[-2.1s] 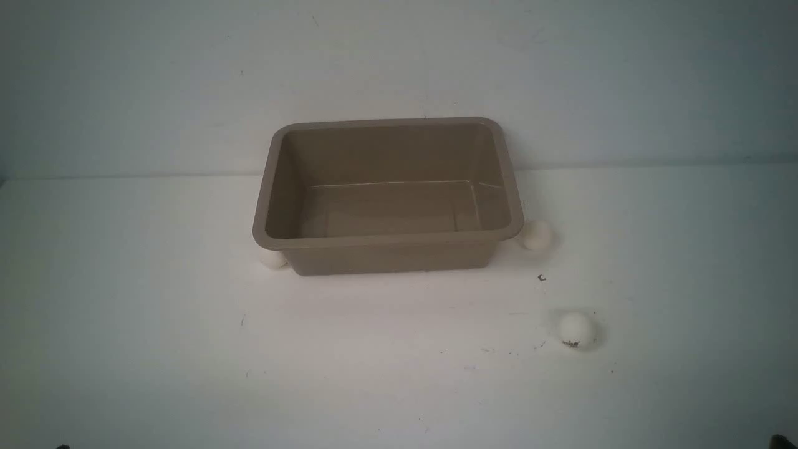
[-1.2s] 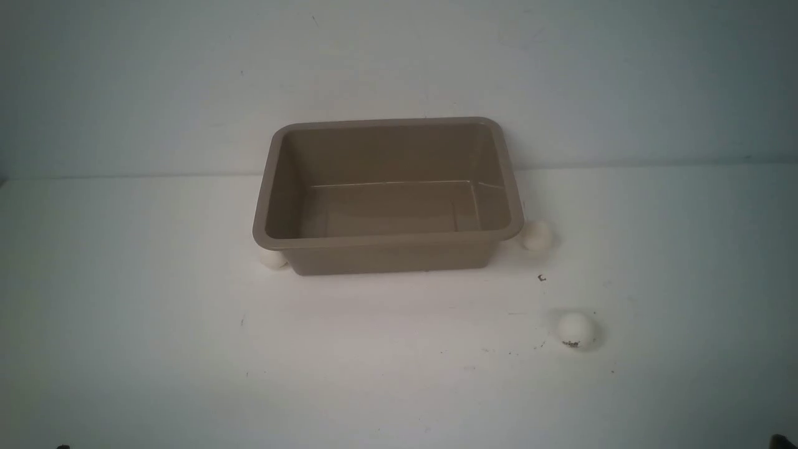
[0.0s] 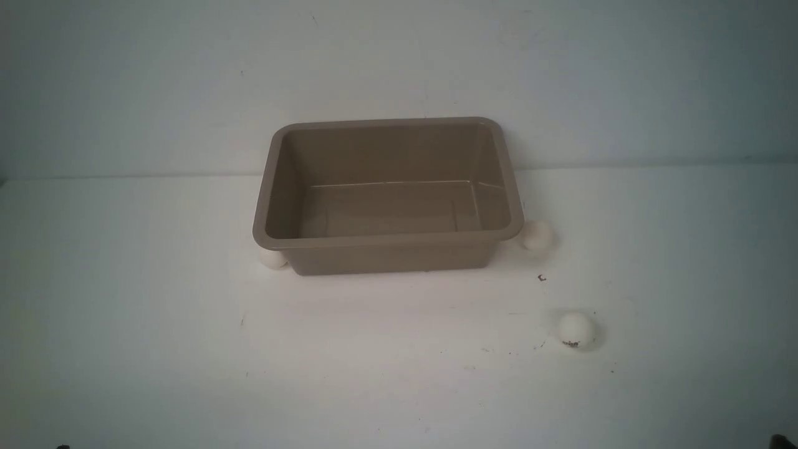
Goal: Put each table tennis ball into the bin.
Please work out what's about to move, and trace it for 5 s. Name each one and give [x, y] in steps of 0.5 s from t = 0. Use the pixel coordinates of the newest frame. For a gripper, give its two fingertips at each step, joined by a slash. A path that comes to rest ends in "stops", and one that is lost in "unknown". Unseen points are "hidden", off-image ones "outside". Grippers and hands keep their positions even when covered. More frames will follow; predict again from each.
robot's left gripper: outside outside outside outside outside outside outside outside outside/[29, 380] outside/[38, 382] outside/[63, 349]
robot's right gripper: outside outside outside outside [794, 448]/outside outside outside outside outside outside outside

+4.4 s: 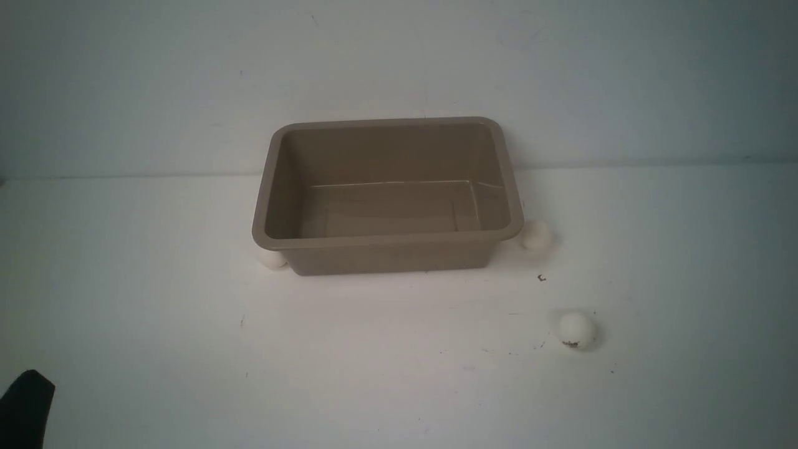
white table tennis ball: [575, 329] [575, 329] [575, 329] [575, 329] [575, 329] [575, 329] [575, 329] [571, 339] [559, 286] [487, 135] [447, 191]
robot's left gripper: outside/[38, 383] outside/[60, 360] [58, 317]/[123, 342] [61, 286]/[126, 313] [59, 279]/[125, 305] stops
robot's right gripper: outside outside [707, 361]/[753, 314] [659, 292]/[698, 262] [593, 316]/[629, 290] [566, 334]/[600, 312] [557, 335]/[591, 315] [562, 337]/[581, 326] [563, 305]/[582, 293] [464, 115]/[482, 104] [439, 180]/[455, 170]

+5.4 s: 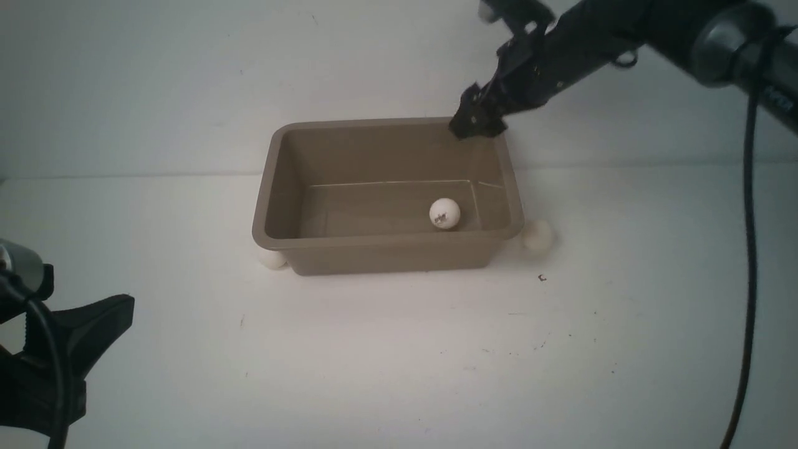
white table tennis ball: [444, 213] [429, 192] [420, 187] [420, 181] [434, 180] [439, 180] [434, 182] [426, 185] stops
white table tennis ball: [536, 236] [536, 236] [536, 236] [536, 236] hidden hidden [530, 238] [534, 236] [551, 128] [458, 128] [458, 166]
white table tennis ball: [274, 253] [274, 253] [274, 253] [274, 253] [266, 252] [253, 251] [245, 250] stops
robot's left gripper: [60, 280]/[125, 306] [60, 280]/[125, 306] [60, 281]/[126, 307] [64, 289]/[129, 316] [69, 298]/[133, 326] [74, 309]/[137, 338] [77, 314]/[138, 343] stops
robot's right gripper: [457, 128]/[491, 100] [584, 89]/[623, 60] [575, 134]/[610, 115] [557, 197]/[579, 175] [525, 245]/[543, 222] [525, 259]/[542, 238] [517, 251]/[537, 233] [525, 244]/[540, 232] [538, 138]/[556, 128] [449, 128]/[466, 122] [443, 165]/[459, 161]

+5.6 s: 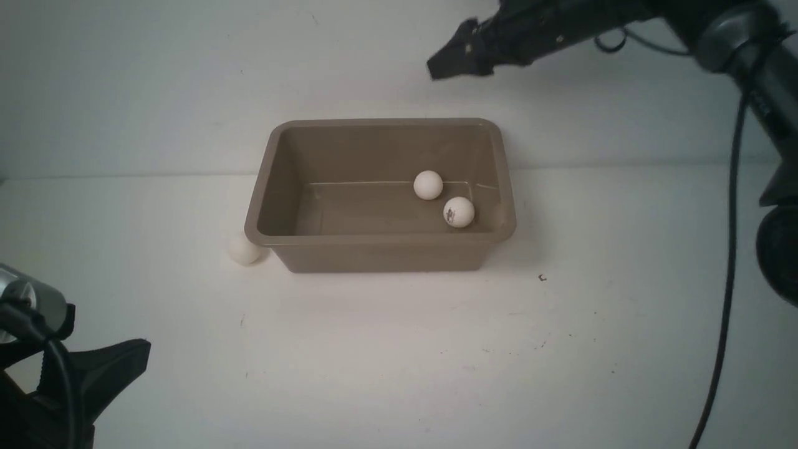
robot's right gripper: [433, 65]/[459, 58] outside outside outside [626, 141]/[649, 127] [564, 174]/[574, 152] [514, 218]/[520, 191] [515, 236]/[519, 209] [499, 241]/[503, 214] [506, 239]/[513, 214] [498, 238]/[506, 214]

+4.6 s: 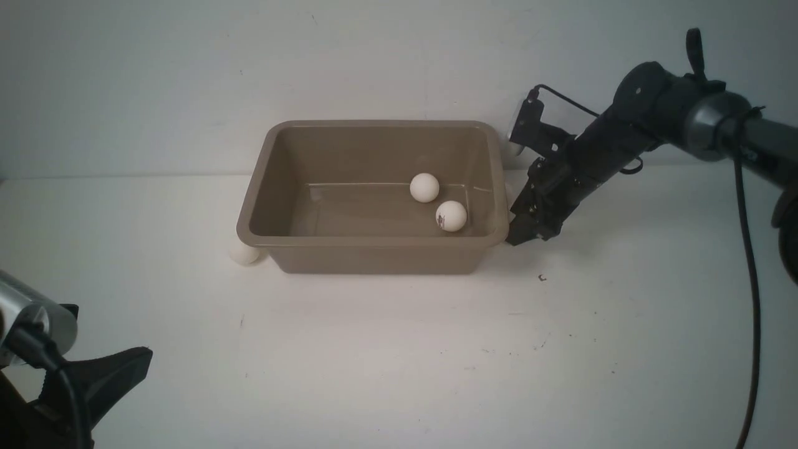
robot's right gripper: [507, 238]/[512, 216] [498, 239]/[507, 213] [492, 233]/[502, 208] [487, 236]/[496, 220] [512, 152]/[521, 135] [431, 162]/[440, 146] [432, 164]/[447, 137] [526, 124]/[541, 92] [534, 124]/[547, 97] [529, 126]/[543, 99] [528, 116]/[545, 92]

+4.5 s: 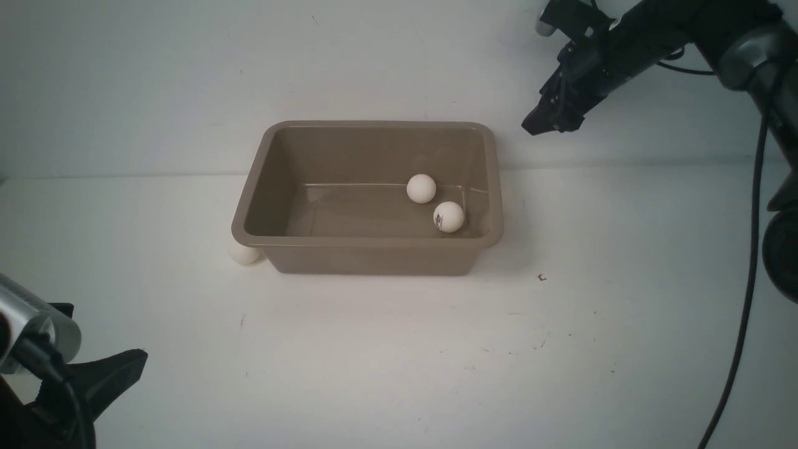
robot's right gripper: [529, 126]/[543, 99] [528, 116]/[545, 92] [529, 65]/[556, 49] outside outside outside outside outside outside outside [601, 25]/[631, 13]

